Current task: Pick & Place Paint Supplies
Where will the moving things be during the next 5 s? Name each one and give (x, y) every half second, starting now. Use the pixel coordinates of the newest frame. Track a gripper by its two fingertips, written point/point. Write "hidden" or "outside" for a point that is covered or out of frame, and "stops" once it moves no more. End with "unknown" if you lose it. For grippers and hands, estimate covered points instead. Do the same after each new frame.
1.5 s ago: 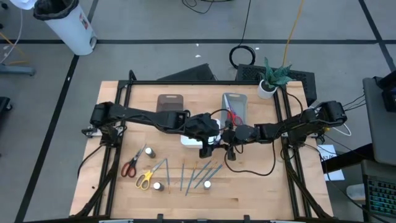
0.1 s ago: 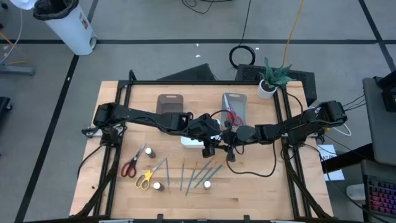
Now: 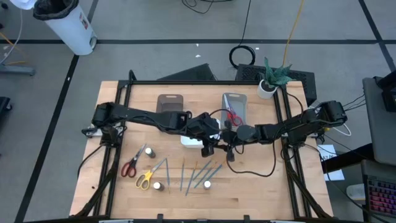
white-capped blue paint bottle: (216, 138) hidden hidden hidden hidden hidden hidden (163, 103) hidden hidden hidden
robot's left gripper: (217, 132)/(218, 137) (186, 97)/(189, 102) (167, 95)/(171, 97) (162, 98)/(166, 100) (162, 98)/(168, 101) (163, 95)/(172, 100) (167, 94)/(174, 100) (171, 95)/(176, 103) (179, 101)/(183, 110) (184, 105)/(185, 114) (184, 105)/(185, 113)
robot's right gripper: (212, 147)/(212, 142) (216, 149)/(216, 140) (218, 150)/(217, 141) (217, 149)/(217, 140) (217, 149)/(217, 140) (218, 149)/(217, 141) (220, 159)/(218, 150) (220, 177)/(218, 167) (210, 194)/(209, 180) (205, 190)/(205, 178) (205, 192)/(205, 184)

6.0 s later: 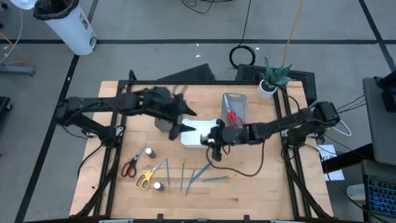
white-capped dark paint bottle: (204, 138) (203, 137) (202, 136) (202, 135) (192, 122) (178, 104) (174, 99) (177, 100) stops
robot's left gripper: (197, 116)/(195, 129) (202, 118)/(202, 131) (203, 127)/(203, 139) (204, 129)/(204, 137) (198, 119)/(198, 124) (172, 94)/(175, 98) (175, 95)/(178, 98) (178, 97)/(181, 100) (177, 96)/(182, 102) (171, 88)/(179, 95) (151, 97)/(156, 108)
robot's right gripper: (201, 143)/(202, 139) (200, 135)/(201, 131) (200, 139)/(200, 135) (200, 139)/(200, 135) (202, 142)/(203, 134) (203, 143)/(204, 134) (202, 143)/(203, 134) (202, 145)/(203, 136) (202, 147)/(203, 137) (204, 149)/(204, 140) (224, 169)/(222, 159)

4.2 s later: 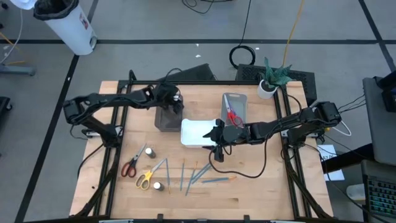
blue paintbrush: (219, 179) (219, 179) (219, 179) (219, 179) (219, 179) (219, 180) (219, 179) (213, 166) (200, 137) stops
robot's left gripper: (176, 94)/(183, 101) (164, 88)/(171, 97) (144, 100)/(148, 112) (142, 103)/(146, 114) stops
robot's right gripper: (202, 147)/(203, 137) (210, 156)/(209, 147) (235, 179)/(231, 168) (235, 183)/(233, 174) (235, 182)/(233, 173) (236, 179)/(235, 174) (235, 178)/(235, 178) (227, 166)/(227, 166) (213, 138)/(213, 138) stops

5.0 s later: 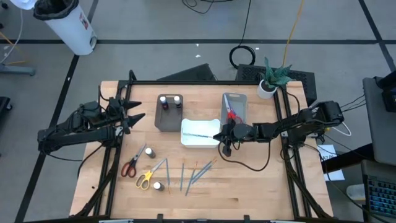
blue paintbrush: (204, 172) (204, 172) (204, 172) (204, 173) (204, 173) (205, 173) (205, 174) (204, 175) (204, 174) (200, 170) (198, 137)
blue paintbrush: (191, 179) (191, 179) (191, 179) (191, 179) (191, 179) (191, 179) (190, 179) (187, 177) (180, 173) stops
robot's right gripper: (213, 138)/(213, 137) (211, 146)/(211, 140) (213, 171)/(212, 162) (214, 173)/(213, 165) (213, 170)/(213, 163) (217, 173)/(216, 166) (218, 172)/(217, 166) (218, 171)/(218, 170) (218, 172)/(218, 172) (209, 172)/(209, 172) (202, 140)/(202, 140)

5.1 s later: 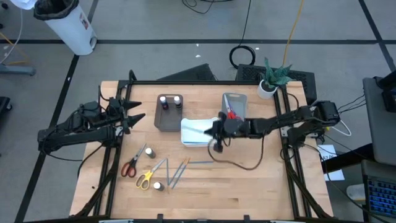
blue paintbrush: (197, 131) (200, 129) (200, 133) (200, 140) stops
robot's left gripper: (142, 103)/(146, 114) (142, 103)/(146, 114) (142, 103)/(146, 114) (142, 103)/(146, 114) (142, 103)/(146, 114) (142, 103)/(146, 114) (142, 100)/(145, 110) (148, 109)/(146, 118) (139, 140)/(144, 150) (143, 143)/(148, 153) (145, 141)/(151, 153)
robot's right gripper: (204, 133)/(204, 133) (210, 133)/(210, 133) (210, 135)/(210, 133) (209, 143)/(210, 139) (227, 141)/(228, 137) (236, 138)/(236, 135) (239, 142)/(239, 138) (238, 139)/(238, 135) (238, 136)/(238, 132) (239, 140)/(239, 136) (239, 140)/(239, 136)

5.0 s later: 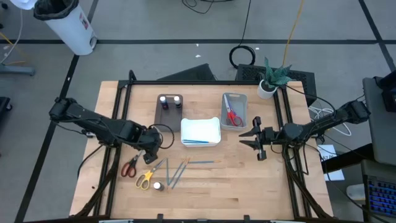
robot's left gripper: (145, 141)/(151, 153) (143, 144)/(149, 154) (145, 148)/(148, 152) (152, 131)/(154, 135) (164, 107)/(166, 111) (167, 111)/(169, 115) (158, 117)/(161, 121) (158, 120)/(160, 124) (156, 117)/(161, 126) (150, 112)/(156, 122) (129, 157)/(137, 163)

